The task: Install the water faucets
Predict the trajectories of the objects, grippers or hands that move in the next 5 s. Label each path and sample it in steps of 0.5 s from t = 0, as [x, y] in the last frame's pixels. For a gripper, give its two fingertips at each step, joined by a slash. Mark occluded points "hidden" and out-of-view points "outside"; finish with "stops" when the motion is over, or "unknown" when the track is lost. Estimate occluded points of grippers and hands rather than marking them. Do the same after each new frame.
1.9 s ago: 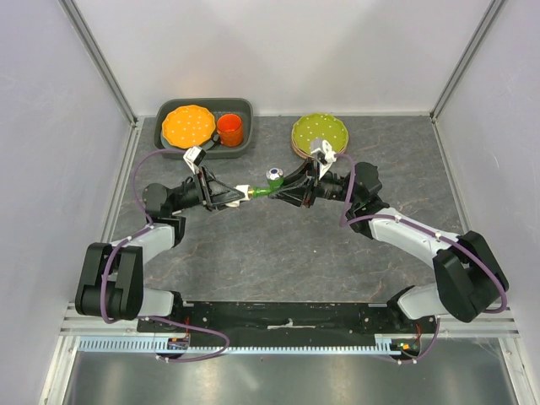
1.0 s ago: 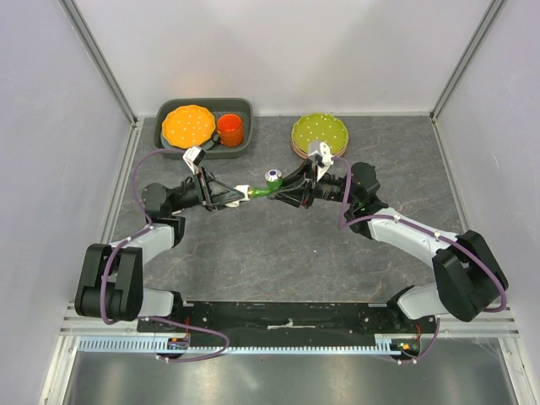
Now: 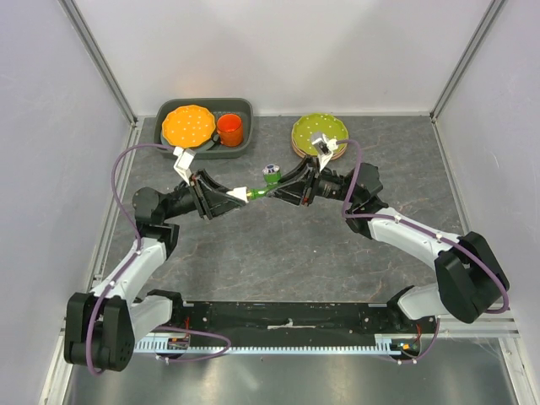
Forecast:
green faucet: [267, 185] [268, 186] [267, 188] [267, 190] [268, 193] [274, 188] [275, 185] [269, 183] [274, 197] [278, 209] [281, 214]
white pipe elbow fitting: [237, 196] [239, 200] [240, 206] [240, 210] [242, 213] [245, 209] [247, 205] [241, 201] [241, 210] [243, 220] [246, 222]
robot's left gripper: [245, 198]/[245, 203] [245, 200]/[248, 208] [247, 205]/[252, 216] [244, 204]/[251, 216] [246, 207]/[253, 219] [250, 204]/[257, 215] [251, 204]/[258, 212] [245, 202]/[248, 208] [248, 213]/[249, 221] [251, 223]/[250, 230] [254, 226]/[252, 233]
robot's right gripper: [266, 191]/[267, 187] [266, 192]/[267, 189] [266, 195]/[267, 194] [265, 196]/[266, 195] [267, 198]/[269, 198] [269, 206]/[278, 203] [284, 202]/[300, 188] [297, 219]/[314, 191] [291, 225]/[300, 193] [288, 225]/[294, 192] [286, 229]/[287, 199]

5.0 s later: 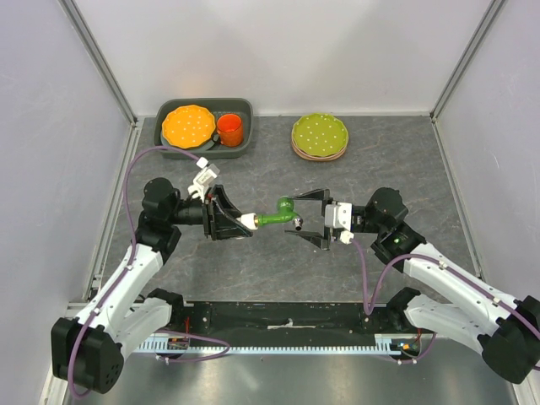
green faucet: [281, 213] [283, 219] [286, 228] [287, 241] [288, 244] [287, 243] [284, 240] [289, 220] [289, 200] [287, 192] [282, 198]
white pipe elbow fitting: [246, 222] [249, 225] [248, 221] [240, 214] [234, 212] [231, 214] [233, 215] [236, 202] [241, 186] [241, 196] [245, 205]
robot's left gripper: [253, 226]/[252, 233] [255, 229]/[254, 236] [257, 228]/[255, 235] [245, 215]/[250, 221] [236, 216]/[243, 222] [232, 216]/[239, 222] [233, 217]/[240, 223] [243, 204]/[249, 211] [248, 187]/[250, 195] [246, 197]/[247, 206] [251, 207]/[250, 217]
robot's right gripper: [286, 229]/[287, 199] [284, 226]/[284, 204] [283, 217]/[283, 217] [284, 216]/[294, 194] [295, 244]/[308, 233] [292, 252]/[304, 244] [297, 244]/[297, 244] [307, 215]/[307, 215] [302, 207]/[302, 207] [299, 200]/[299, 200] [296, 204]/[296, 204]

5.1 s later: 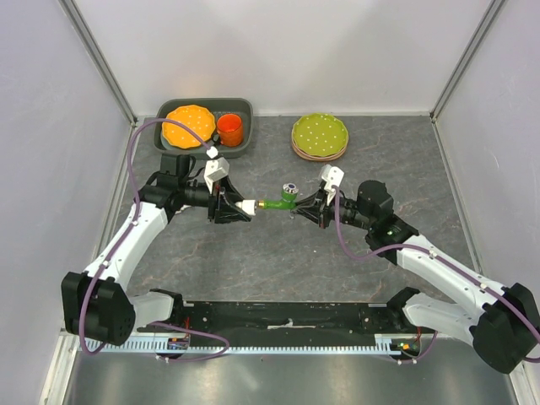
green faucet: [280, 200] [280, 207] [281, 208] [281, 210] [281, 210] [279, 212] [278, 214] [278, 218] [278, 222] [277, 219] [280, 217]
white pipe elbow fitting: [246, 208] [247, 210] [249, 213] [251, 215] [251, 214] [250, 217] [249, 220] [247, 225] [248, 229] [249, 230] [253, 232]
robot's left gripper: [251, 208]/[251, 218] [252, 211]/[252, 220] [253, 213]/[254, 222] [254, 215]/[255, 225] [256, 215]/[257, 224] [255, 217]/[258, 225] [252, 219]/[255, 230] [250, 222]/[253, 234] [250, 225]/[254, 237] [250, 225]/[255, 237] [258, 224]/[264, 236]
robot's right gripper: [294, 206]/[294, 206] [293, 212]/[293, 212] [294, 213]/[294, 213] [294, 214]/[294, 214] [295, 214]/[295, 214] [295, 214]/[295, 214] [291, 219]/[291, 219] [290, 223]/[290, 223] [290, 226]/[290, 226] [289, 223]/[291, 221] [286, 213]/[292, 207]

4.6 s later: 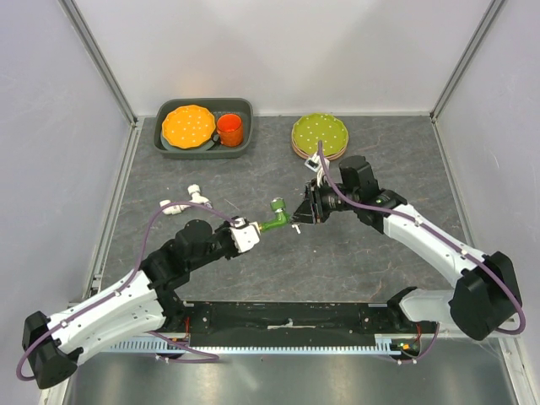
green faucet: [278, 218] [280, 217] [283, 217] [279, 208] [274, 201] [281, 211] [282, 214] [283, 216] [284, 218] [282, 219] [279, 213]
white pipe elbow fitting: [250, 230] [254, 233] [257, 236] [255, 229] [249, 218] [252, 224] stops
robot's left gripper: [251, 225]/[257, 236] [259, 226]/[265, 237] [261, 230]/[268, 240] [259, 232]/[266, 240] [253, 218]/[256, 227] [259, 224]/[258, 234] [258, 230]/[257, 239] [259, 229]/[258, 239] [261, 229]/[260, 239] [261, 231]/[261, 241] [259, 226]/[262, 239]
robot's right gripper: [289, 220]/[292, 218] [286, 212]/[292, 206] [286, 211]/[294, 201] [299, 204]/[311, 177] [303, 215]/[311, 180] [301, 225]/[302, 190] [298, 224]/[296, 195] [296, 223]/[293, 200] [294, 221]/[292, 206] [293, 219]/[291, 212] [286, 212]/[285, 205]

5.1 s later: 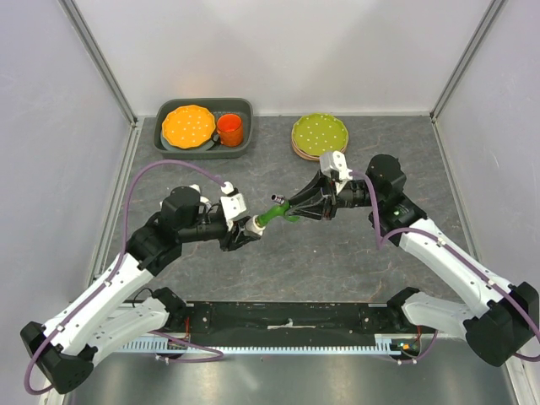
white pipe elbow fitting: [254, 226] [252, 220] [251, 218] [251, 217] [251, 218] [255, 218] stops
robot's left gripper: [257, 223]/[261, 236] [252, 216]/[258, 227] [247, 213]/[254, 224] [249, 212]/[255, 224] [246, 206]/[259, 225] [235, 202]/[247, 220] [239, 201]/[250, 226] [248, 205]/[257, 229] [255, 210]/[260, 224] [256, 210]/[260, 222] [250, 209]/[257, 221]
robot's right gripper: [285, 210]/[285, 204] [280, 204]/[282, 200] [277, 205]/[280, 200] [275, 204]/[275, 203] [275, 206]/[277, 203] [280, 206]/[282, 203] [282, 206]/[284, 202] [281, 206]/[282, 202] [281, 205]/[282, 201] stops

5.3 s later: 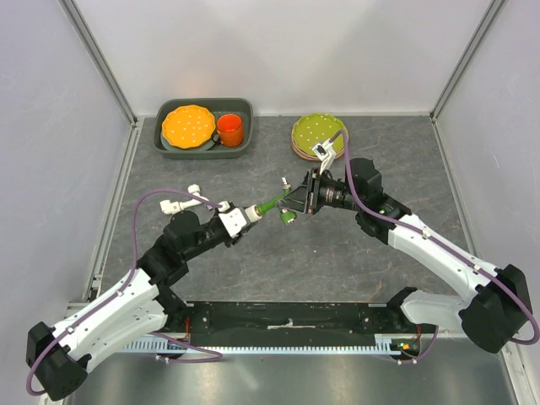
green faucet: [278, 202] [276, 195] [283, 204] [287, 220] [286, 226] [286, 228] [284, 230] [281, 228] [284, 227] stops
white pipe elbow fitting: [251, 214] [251, 212] [256, 217] [256, 228] [256, 233] stops
robot's left gripper: [250, 208]/[256, 220] [251, 208]/[258, 218] [258, 215]/[262, 225] [262, 230]/[262, 241] stops
robot's right gripper: [278, 201]/[281, 200] [288, 190]/[306, 176] [311, 224]/[320, 187] [305, 239]/[305, 199] [303, 236]/[300, 199] [300, 235]/[298, 198] [291, 239]/[293, 201] [283, 235]/[288, 197] [274, 217]/[288, 184] [279, 199]/[300, 171] [288, 193]/[308, 166]

